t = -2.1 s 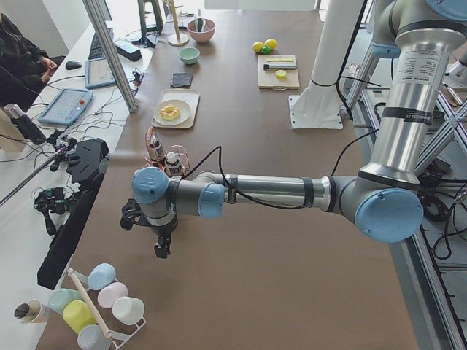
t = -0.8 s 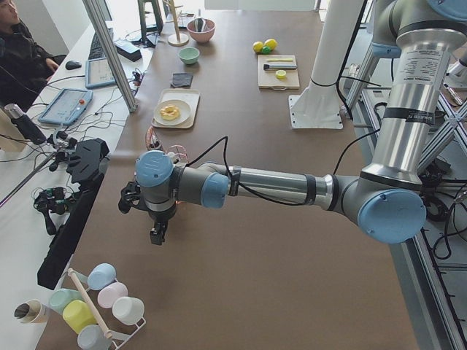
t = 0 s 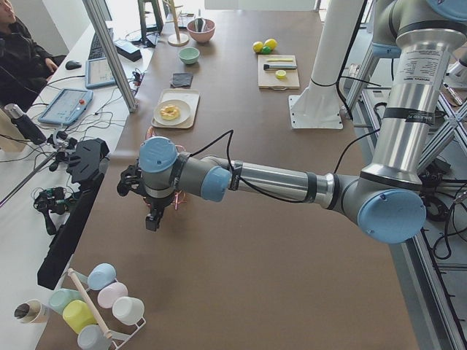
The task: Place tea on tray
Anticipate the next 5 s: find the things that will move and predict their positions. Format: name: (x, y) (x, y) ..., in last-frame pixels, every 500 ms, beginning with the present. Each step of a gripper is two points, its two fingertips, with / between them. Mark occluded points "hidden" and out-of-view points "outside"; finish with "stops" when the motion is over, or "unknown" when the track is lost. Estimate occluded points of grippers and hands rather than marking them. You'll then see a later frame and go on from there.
robot's left gripper: (156, 226)/(167, 202) (168, 194)/(179, 173) (178, 169)/(189, 150) (185, 158)/(192, 141) (179, 159)/(185, 143) (172, 161)/(179, 145) (169, 163)/(176, 148) (168, 167)/(175, 153) (169, 163)/(175, 151) (169, 163)/(174, 151) (168, 162)/(172, 154)

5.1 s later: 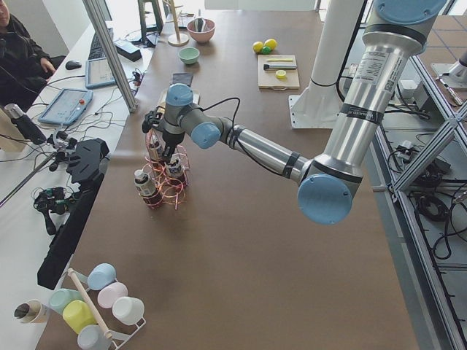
tea bottle with white cap: (175, 170) (175, 170) (175, 170) (174, 162) (172, 148) (182, 129) (198, 109) (215, 91) (227, 91) (236, 91) (239, 94)
robot's left gripper: (168, 162)/(172, 154) (168, 162)/(172, 153) (168, 161)/(172, 153) (168, 160)/(171, 154) (165, 138)/(168, 132) (165, 114)/(168, 107) (193, 91)/(194, 85) (212, 75)/(213, 70) (225, 73)/(226, 69) (234, 77)/(235, 74) (237, 80)/(239, 76)

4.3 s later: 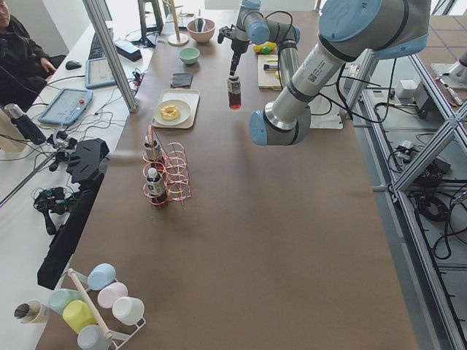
tea bottle with white cap: (234, 90) (237, 93) (240, 95) stops
robot's left gripper: (231, 76)/(232, 73) (236, 79)/(238, 75) (238, 81)/(239, 78) (237, 86)/(239, 81) (235, 85)/(239, 75) (221, 89)/(226, 77) (201, 114)/(206, 101) (182, 162)/(190, 146) (169, 219)/(177, 197) (172, 241)/(175, 212) (172, 249)/(174, 219)
robot's right gripper: outside outside outside outside outside outside outside (218, 2)/outside (212, 14)/(214, 10) (212, 28)/(214, 24) (217, 42)/(220, 37)

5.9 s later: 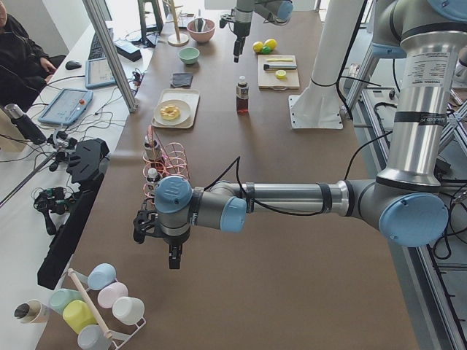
tea bottle with white cap: (242, 96) (242, 96) (242, 96) (242, 96) (242, 96) (233, 86) (224, 76) (207, 72) (184, 72) (178, 76) (179, 79)
robot's right gripper: (235, 64)/(239, 57) (243, 76)/(246, 67) (244, 82)/(246, 73) (242, 85)/(244, 76) (241, 86)/(243, 80) (240, 84)/(241, 81) (228, 69)/(229, 66) (201, 51)/(202, 48) (175, 58)/(177, 55) (173, 67)/(175, 63) (175, 70)/(177, 67)

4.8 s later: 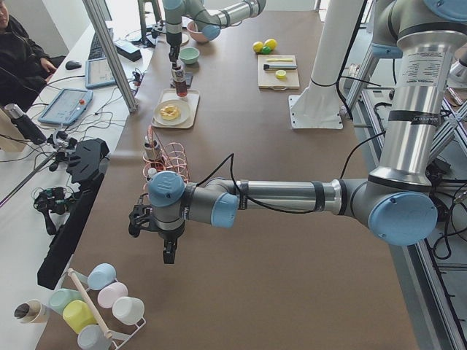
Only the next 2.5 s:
robot's right gripper: (175, 70)/(177, 66) (175, 71)/(177, 66) (170, 66)/(175, 58) (186, 46)/(190, 38) (209, 26)/(210, 17) (219, 7)/(218, 2)

